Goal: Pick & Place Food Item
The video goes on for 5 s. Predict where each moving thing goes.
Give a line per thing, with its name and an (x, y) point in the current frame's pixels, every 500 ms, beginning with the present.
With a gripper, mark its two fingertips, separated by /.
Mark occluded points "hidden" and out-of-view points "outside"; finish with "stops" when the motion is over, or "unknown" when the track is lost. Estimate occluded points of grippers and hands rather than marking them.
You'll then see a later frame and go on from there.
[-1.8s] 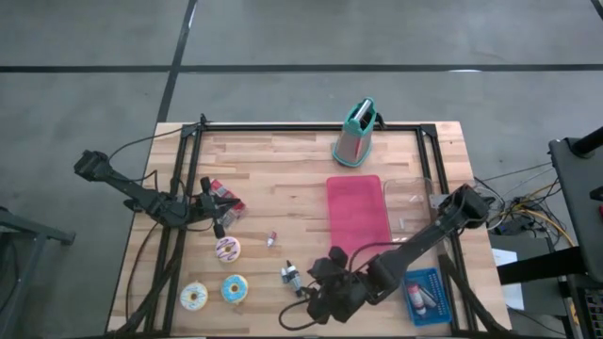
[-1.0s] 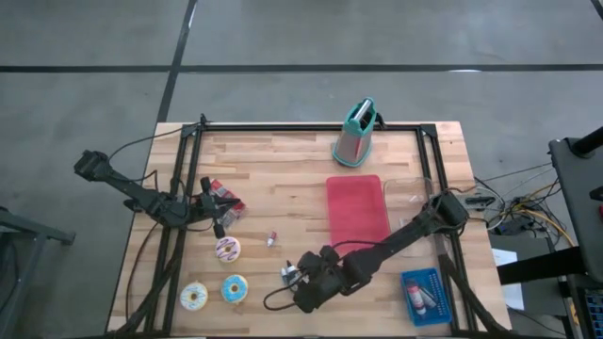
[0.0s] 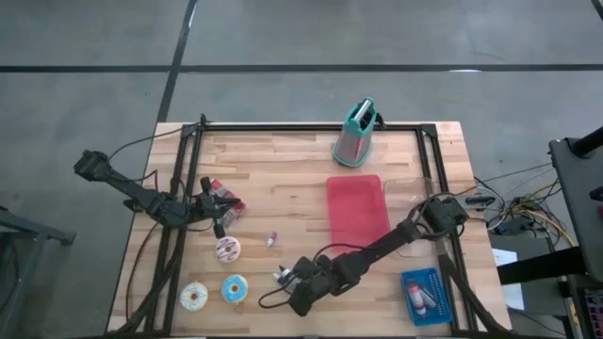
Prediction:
large black dropper bottle: (292, 280) (292, 280) (292, 280) (291, 274) (311, 264) (349, 258) (381, 264) (412, 280) (430, 290) (432, 290) (435, 293)
robot's right gripper: (295, 293)/(302, 282) (296, 292)/(302, 283) (297, 291)/(301, 285) (295, 285)/(300, 278) (311, 275)/(317, 268) (349, 272)/(356, 267) (380, 272)/(389, 269) (410, 294)/(419, 290) (430, 304)/(441, 300) stops

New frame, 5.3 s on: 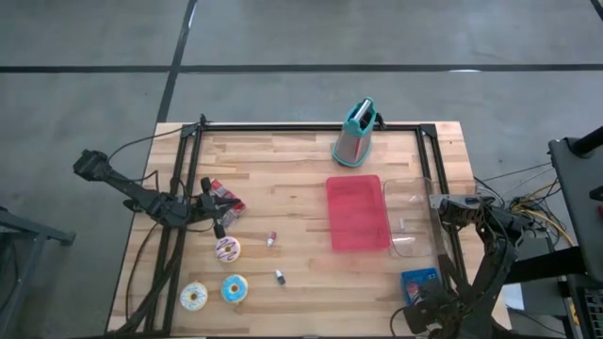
robot's right gripper: (431, 305)/(442, 300) (431, 304)/(442, 299) (430, 304)/(444, 298) (429, 302)/(444, 296) (397, 283)/(412, 277) (354, 253)/(361, 238) (325, 238)/(325, 224) (300, 240)/(296, 226) (291, 243)/(287, 229) (293, 240)/(286, 226) (281, 245)/(274, 232)

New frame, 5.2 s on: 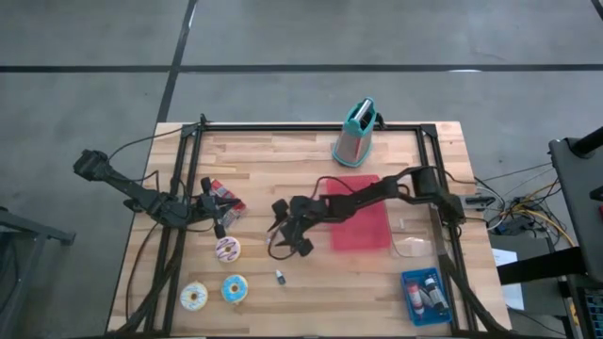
robot's right gripper: (275, 245)/(268, 233) (276, 247)/(267, 236) (276, 246)/(269, 238) (274, 244)/(271, 240) (274, 244)/(272, 240) (275, 241)/(273, 237) (294, 233)/(293, 229) (339, 245)/(340, 240) (384, 266)/(388, 262) (417, 289)/(422, 286) (431, 290)/(436, 288)

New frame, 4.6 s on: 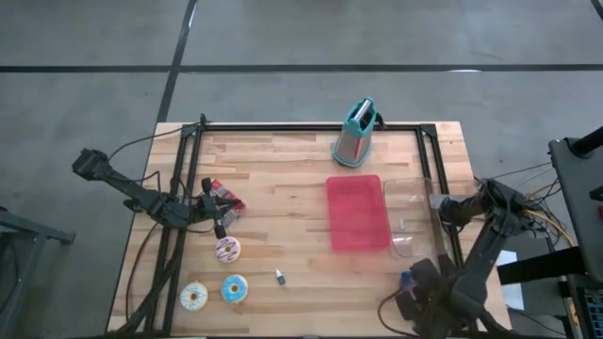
robot's right gripper: (424, 292)/(429, 290) (430, 290)/(436, 288) (424, 291)/(430, 289) (423, 290)/(431, 287) (422, 290)/(432, 286) (412, 281)/(421, 277) (367, 265)/(372, 256) (327, 259)/(331, 250) (310, 257)/(313, 248) (295, 270)/(299, 262) (278, 277)/(284, 271)

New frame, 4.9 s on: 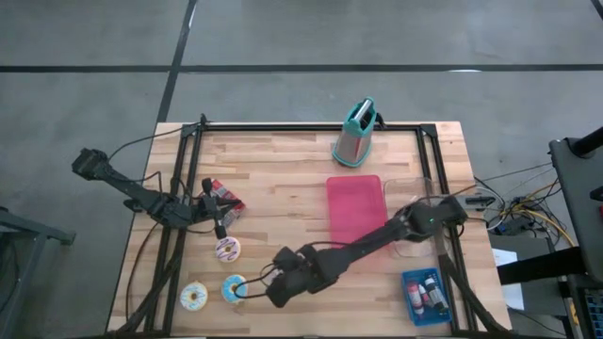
robot's right gripper: (278, 277)/(284, 270) (277, 277)/(283, 271) (279, 281)/(285, 275) (280, 280)/(285, 275) (281, 279)/(284, 276) (289, 279)/(293, 276) (331, 288)/(335, 284) (372, 330)/(377, 326) (401, 317)/(405, 314) (429, 311)/(433, 308) (428, 315)/(432, 312)

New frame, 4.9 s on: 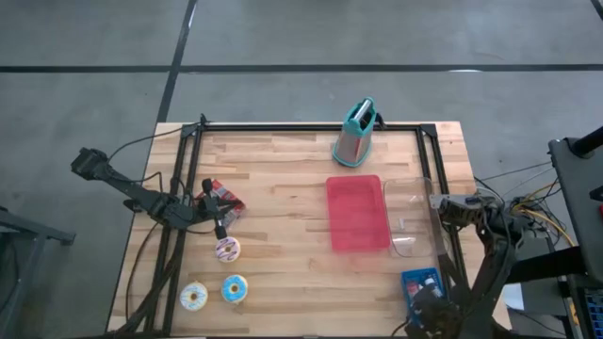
robot's right gripper: (430, 312)/(434, 309) (425, 320)/(430, 315) (424, 320)/(432, 314) (420, 316)/(428, 310) (373, 297)/(378, 288) (340, 266)/(344, 258) (305, 261)/(305, 253) (277, 245)/(275, 237) (279, 210)/(276, 203) (295, 180)/(294, 173) (313, 182)/(312, 174)

